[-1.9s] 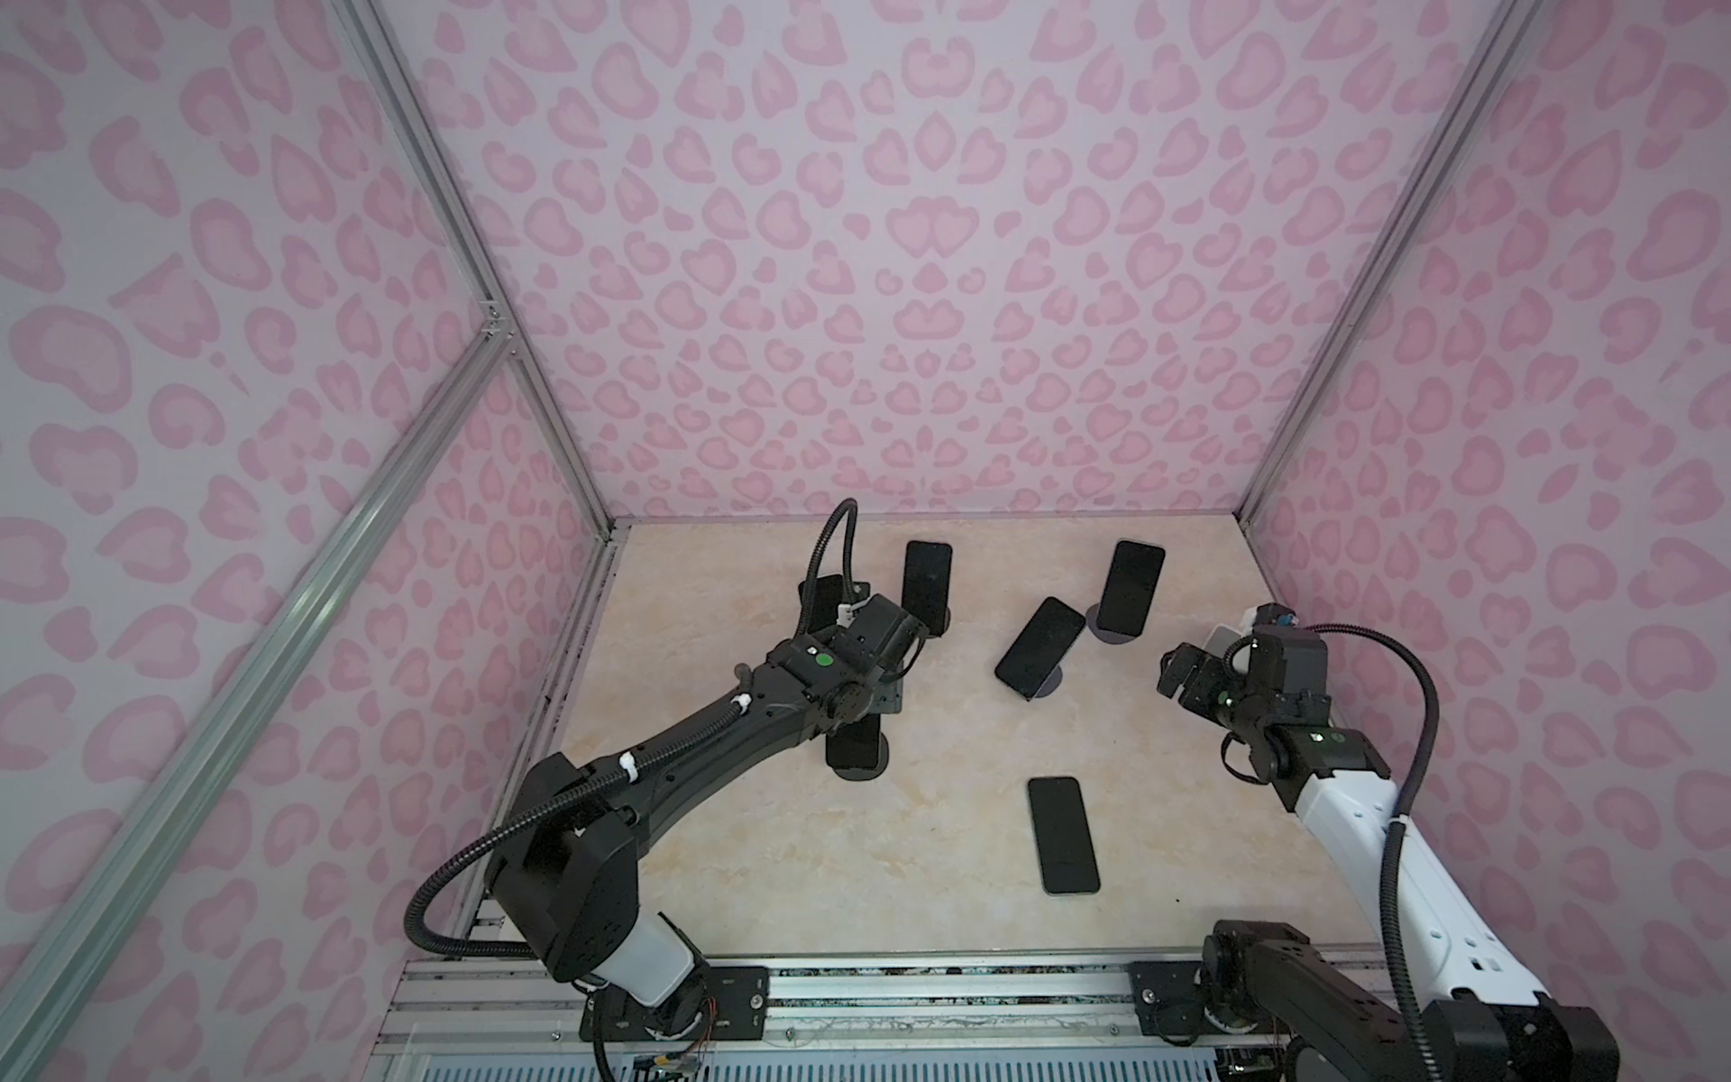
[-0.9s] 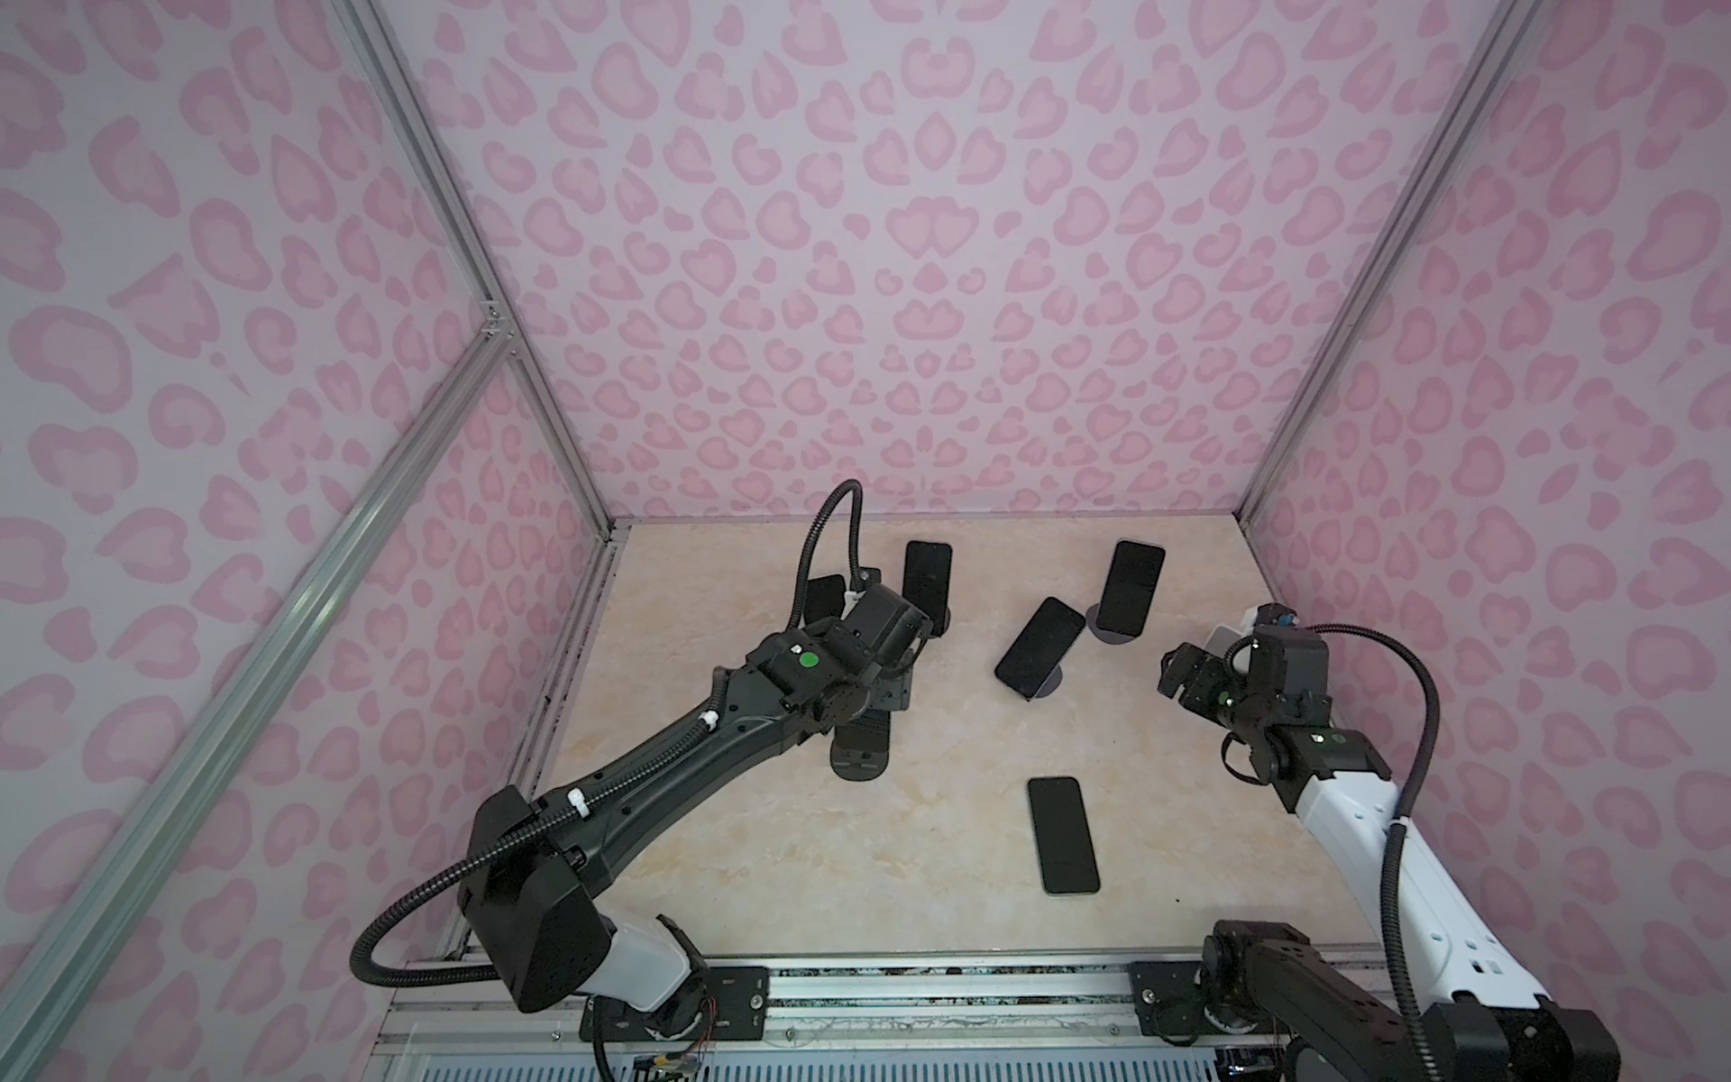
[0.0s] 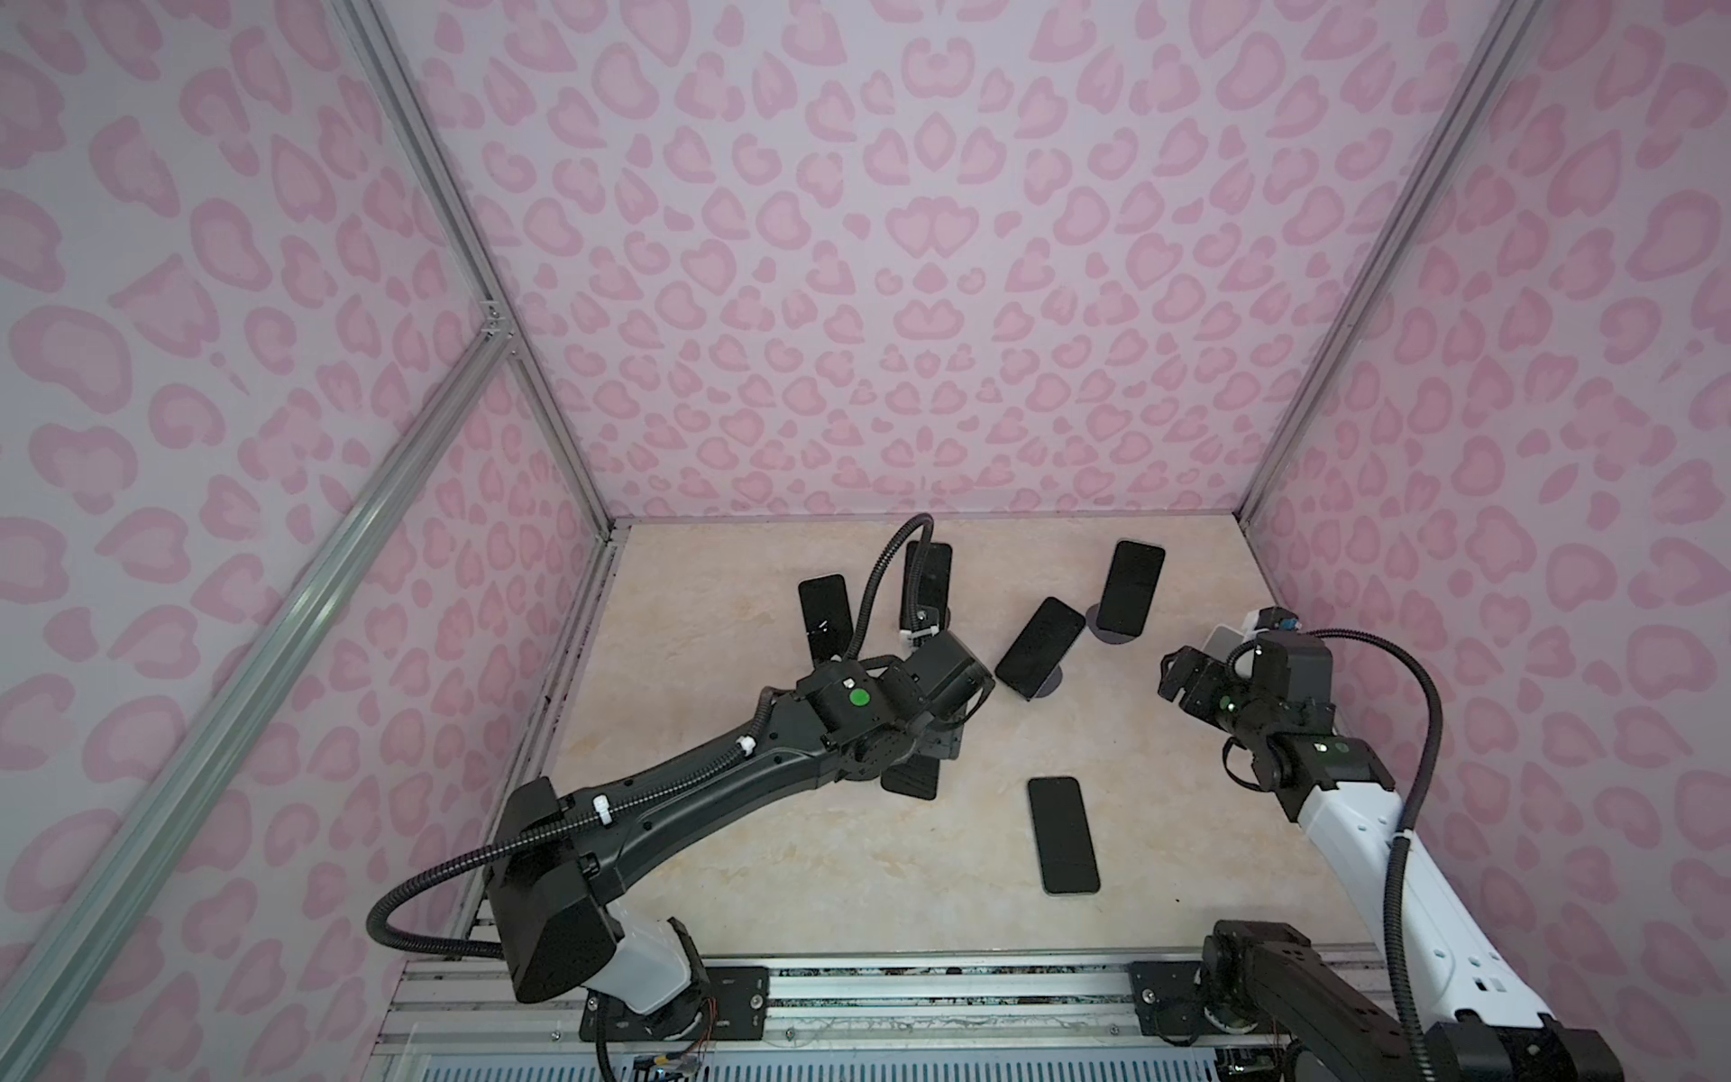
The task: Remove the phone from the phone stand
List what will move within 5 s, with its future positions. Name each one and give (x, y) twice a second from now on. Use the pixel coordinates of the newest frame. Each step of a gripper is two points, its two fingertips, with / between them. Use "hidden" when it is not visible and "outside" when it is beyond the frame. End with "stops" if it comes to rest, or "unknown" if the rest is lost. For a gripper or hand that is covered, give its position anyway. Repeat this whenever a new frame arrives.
black phone: (920, 741) (949, 801) (944, 841) stops
robot's left gripper: (888, 702)/(948, 714) (922, 756)/(982, 767) (924, 790)/(981, 800) (924, 777)/(978, 784) (911, 792)/(964, 795) (909, 793)/(962, 793) (903, 784)/(965, 787) (894, 682)/(972, 694) (816, 712)/(887, 723) (830, 715)/(884, 720) (828, 707)/(870, 706)
robot's right gripper: (1165, 660)/(1227, 691) (1160, 667)/(1221, 697) (1145, 674)/(1204, 701) (1145, 675)/(1204, 701) (1143, 677)/(1202, 704) (1144, 677)/(1202, 703) (1113, 719)/(1172, 740) (1079, 725)/(1142, 739) (1052, 701)/(1123, 715) (1053, 678)/(1125, 690) (1066, 671)/(1135, 685)

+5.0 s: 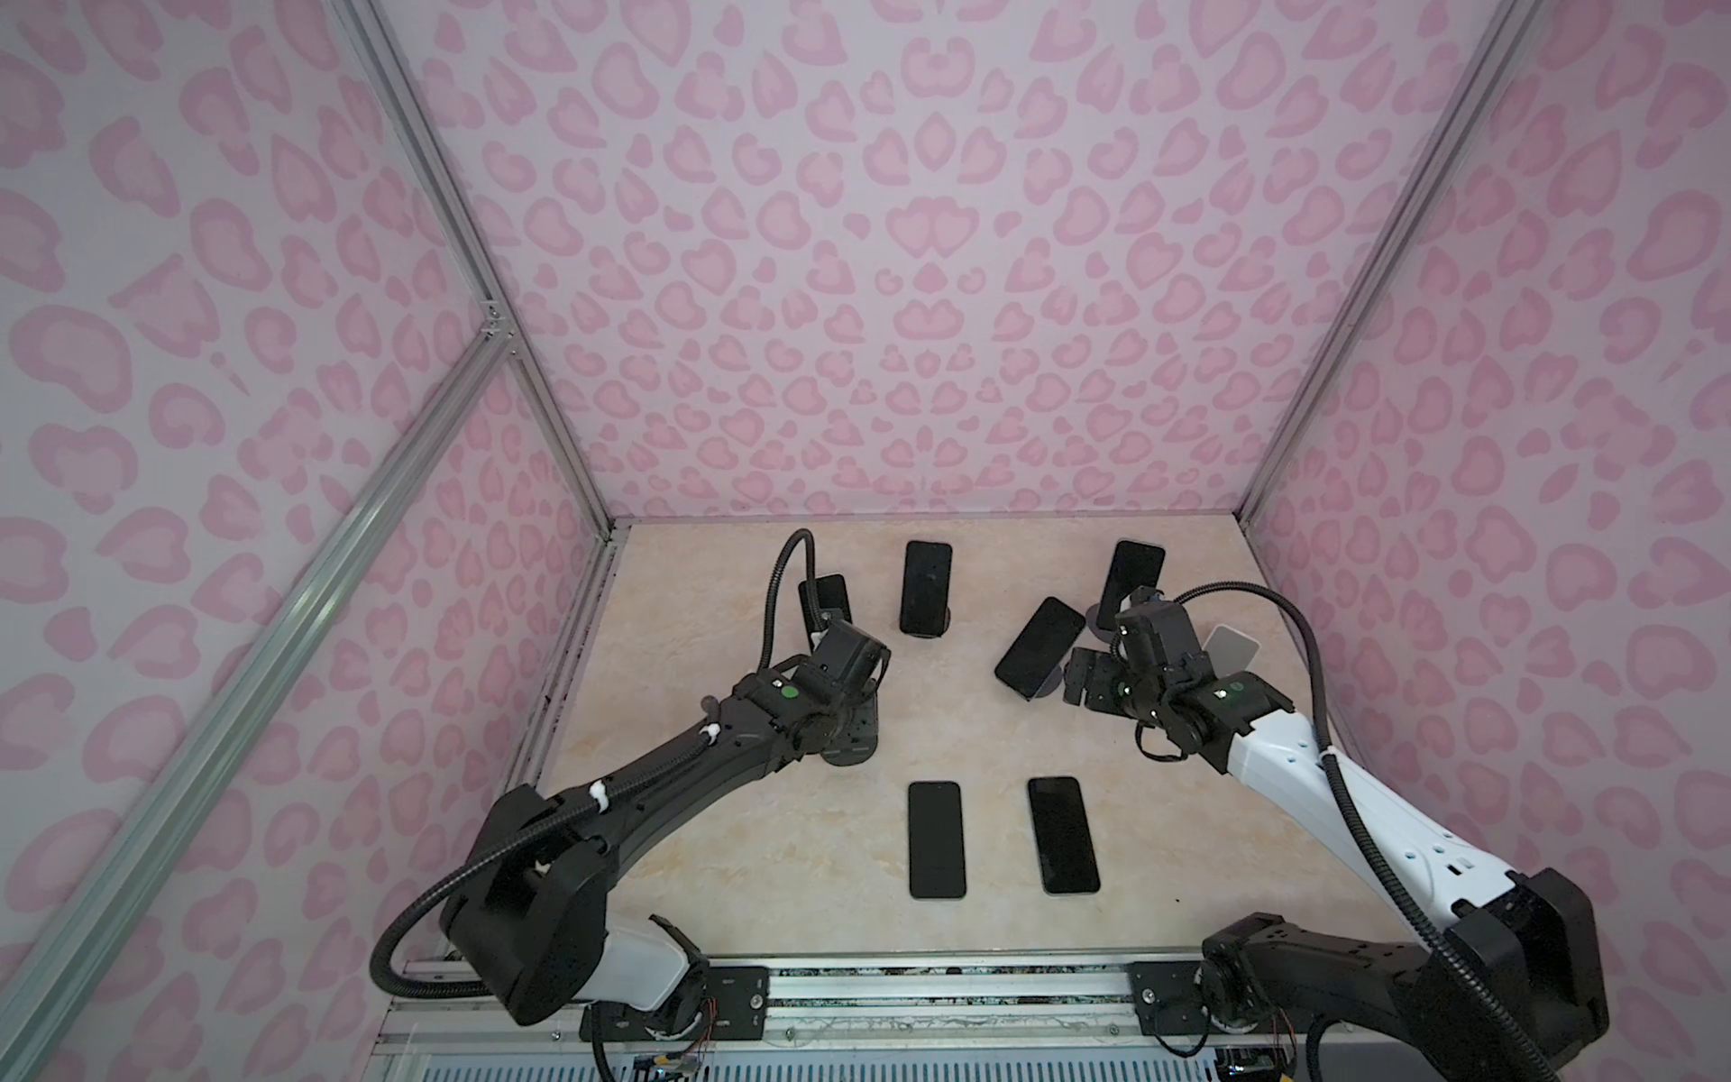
dark gray phone stand: (849, 733) (749, 663) (744, 636) stops
robot's left gripper: (825, 703)/(867, 701) (721, 642)/(759, 625) (721, 613)/(756, 599) (708, 628)/(761, 608) (689, 669)/(745, 639) (750, 742)/(797, 714) (767, 751)/(813, 724) (776, 758)/(822, 733) stops
robot's right gripper: (1067, 671)/(1135, 684) (1065, 668)/(1129, 680) (1075, 672)/(1139, 687) (1078, 666)/(1144, 681) (1103, 668)/(1170, 689) (1044, 674)/(1047, 675) (1007, 673)/(1009, 673) (1006, 683)/(1010, 683) stops

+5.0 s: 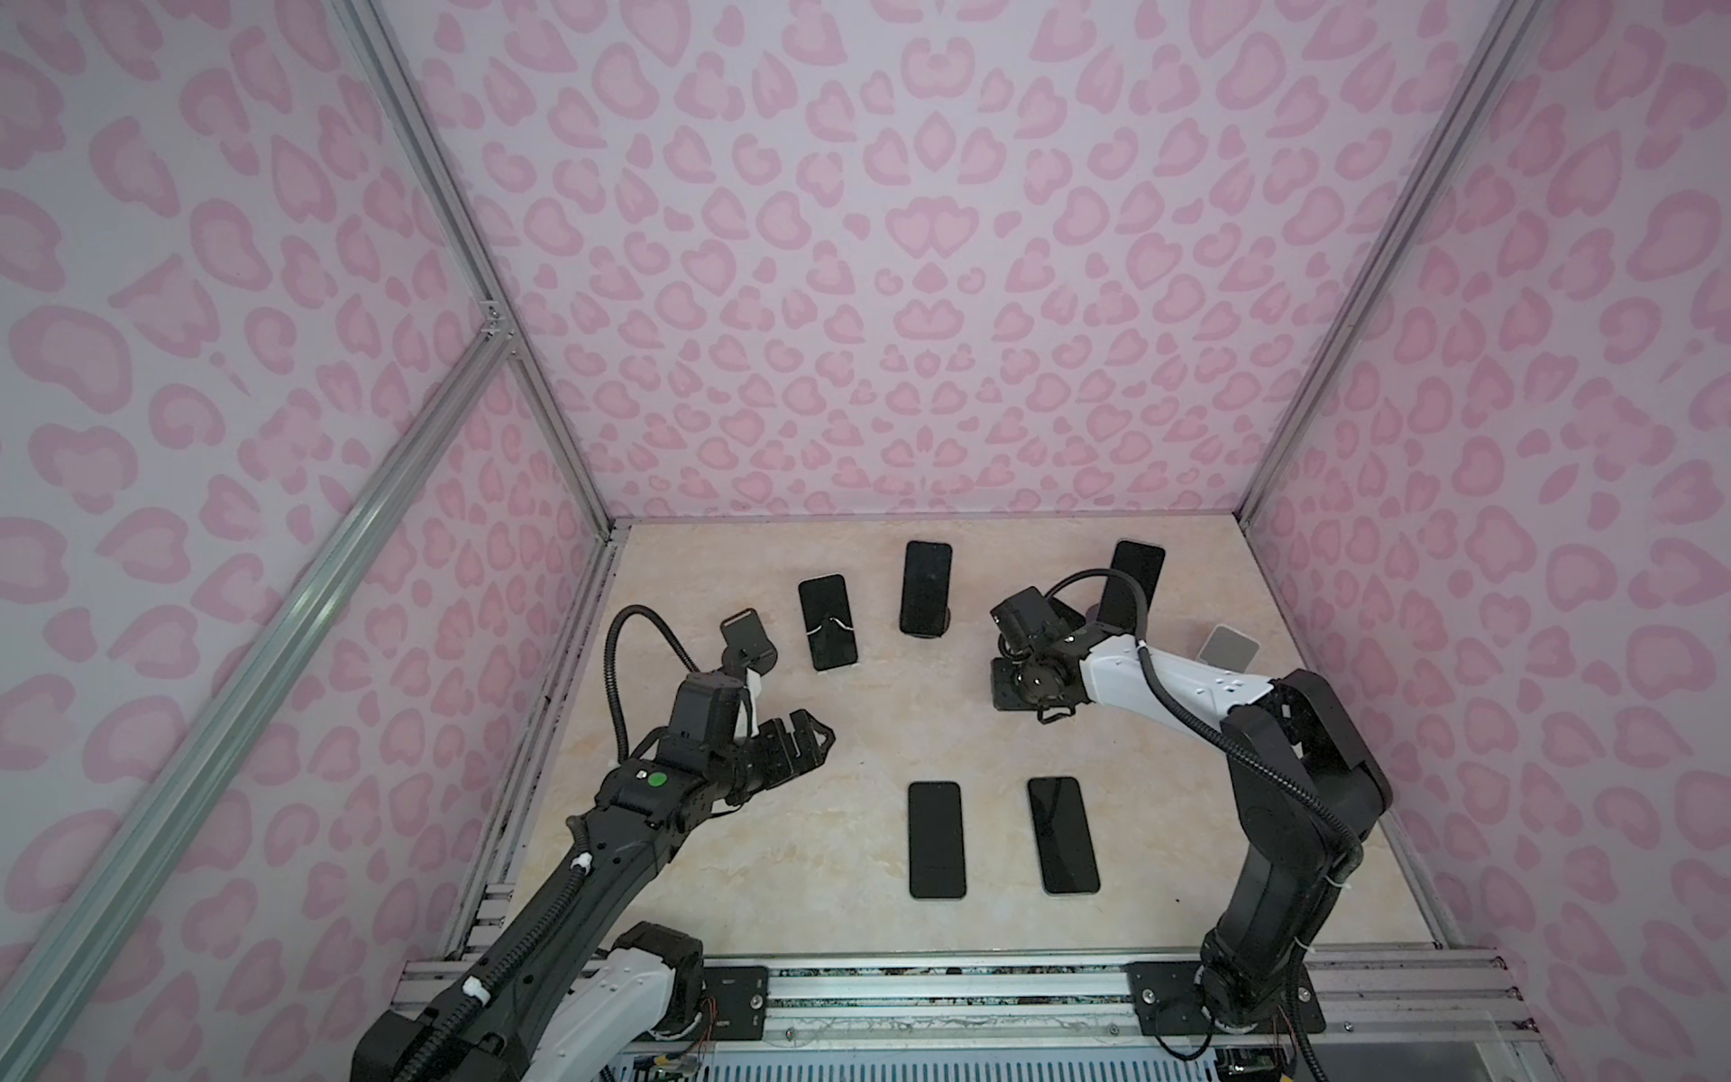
robot's right gripper: (1009, 691)/(1017, 691) (1012, 698)/(1020, 698) (1020, 697)/(1028, 698) (1030, 700)/(1037, 701) (1041, 701)/(1049, 702) (1055, 697)/(1062, 698) (1063, 689)/(1072, 689) (1016, 615)/(1074, 608) (999, 594)/(1059, 582) (997, 603)/(1055, 591) (996, 608)/(1051, 597)

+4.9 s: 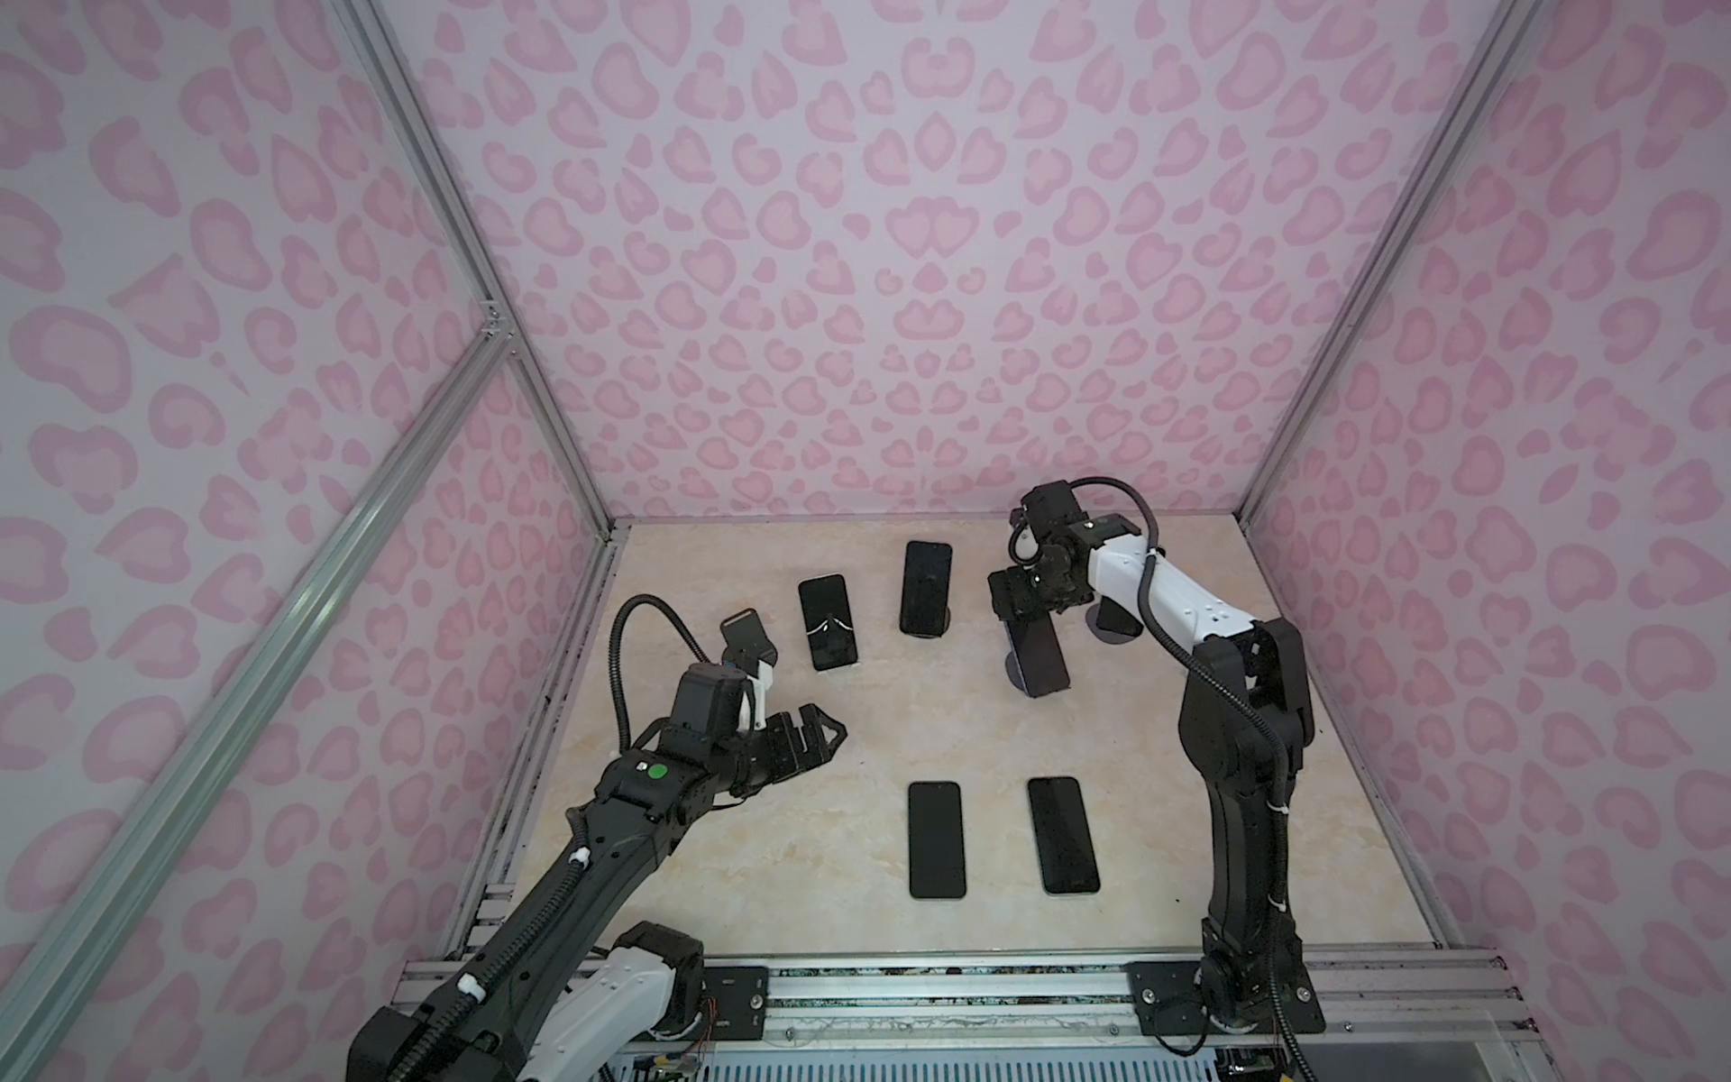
black phone: (1033, 644) (1033, 644) (1034, 644) (1040, 644) (1046, 636) (1051, 627) (1052, 619) (1068, 633) (1108, 683) (1128, 743) (1128, 772)
robot's right gripper: (995, 607)/(1051, 595) (996, 608)/(1046, 598) (998, 610)/(1041, 601) (1005, 609)/(1047, 600) (1018, 597)/(1061, 590) (1024, 590)/(1069, 583) (1025, 588)/(1071, 582) (1040, 591)/(1088, 585) (1082, 642)/(1134, 638) (1102, 711)/(1154, 710) (1099, 729)/(1150, 729)

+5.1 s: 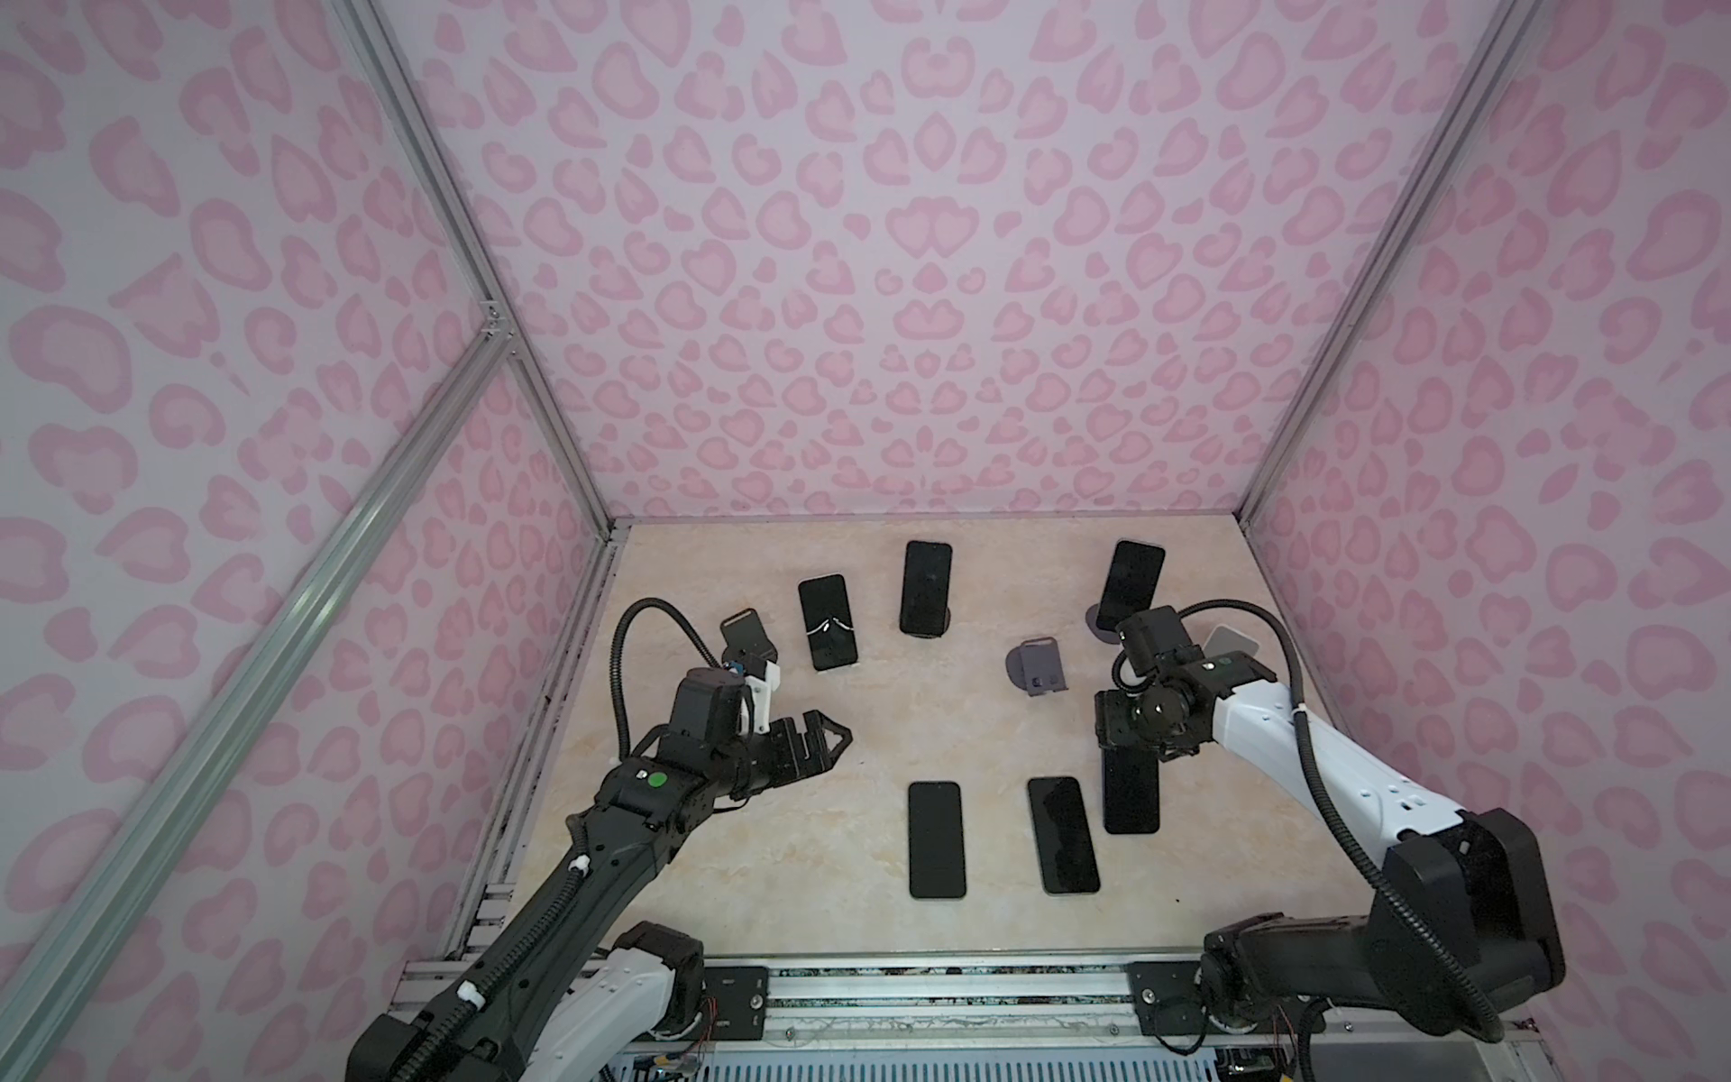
black phone: (1128, 776) (1125, 790) (1122, 811) (1131, 830) stops
purple-gray phone stand: (1033, 665) (1033, 665) (1033, 665) (1033, 665) (1033, 665) (1033, 665) (1033, 665) (1033, 665) (1030, 660) (1009, 609) (1007, 606)
robot's left gripper: (797, 755)/(850, 737) (796, 758)/(850, 739) (797, 758)/(850, 738) (798, 753)/(851, 735) (797, 752)/(849, 734) (794, 756)/(848, 737) (774, 750)/(831, 733) (743, 755)/(800, 722) (743, 746)/(797, 704) stops
robot's right gripper: (1101, 730)/(1152, 731) (1095, 739)/(1144, 740) (1088, 763)/(1136, 763) (1093, 784)/(1142, 785) (1092, 786)/(1143, 787) (1090, 772)/(1148, 773) (1073, 683)/(1142, 684) (1023, 661)/(1086, 654) (1018, 658)/(1049, 654) (992, 607)/(1025, 605) (997, 558)/(1057, 559)

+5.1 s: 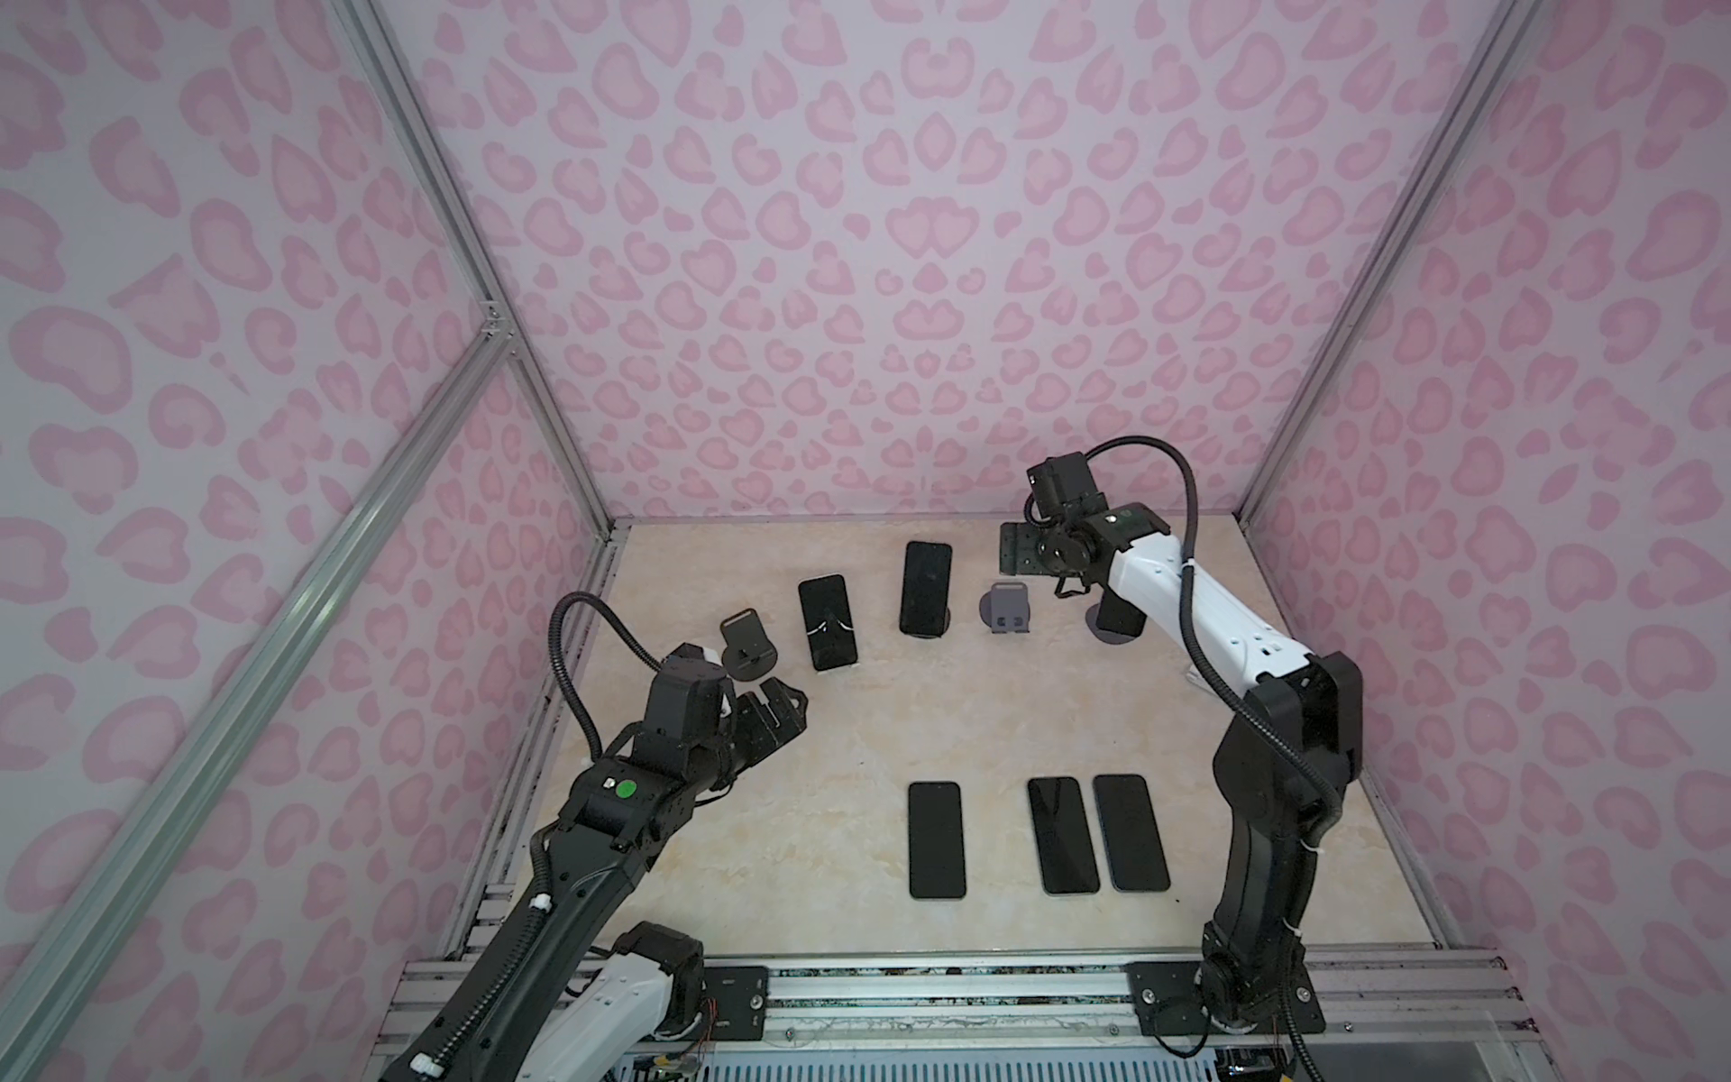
black phone: (828, 619) (828, 619) (828, 619) (828, 619) (828, 619) (828, 619) (828, 619) (828, 619) (823, 617) (815, 630) (807, 661)
robot's left gripper: (749, 736)/(804, 697) (749, 751)/(805, 714) (770, 667)/(836, 639) (786, 601)/(852, 582) (796, 588)/(859, 572) (794, 580)/(855, 569) (798, 584)/(852, 574) (800, 592)/(847, 583) (797, 591)/(844, 583) (789, 591)/(839, 585) (779, 602)/(832, 597)
robot's right gripper: (1009, 551)/(1071, 552) (1090, 547)/(1158, 560) (1092, 602)/(1163, 614) (1089, 615)/(1158, 626) (1085, 611)/(1149, 625) (1082, 607)/(1145, 621) stops

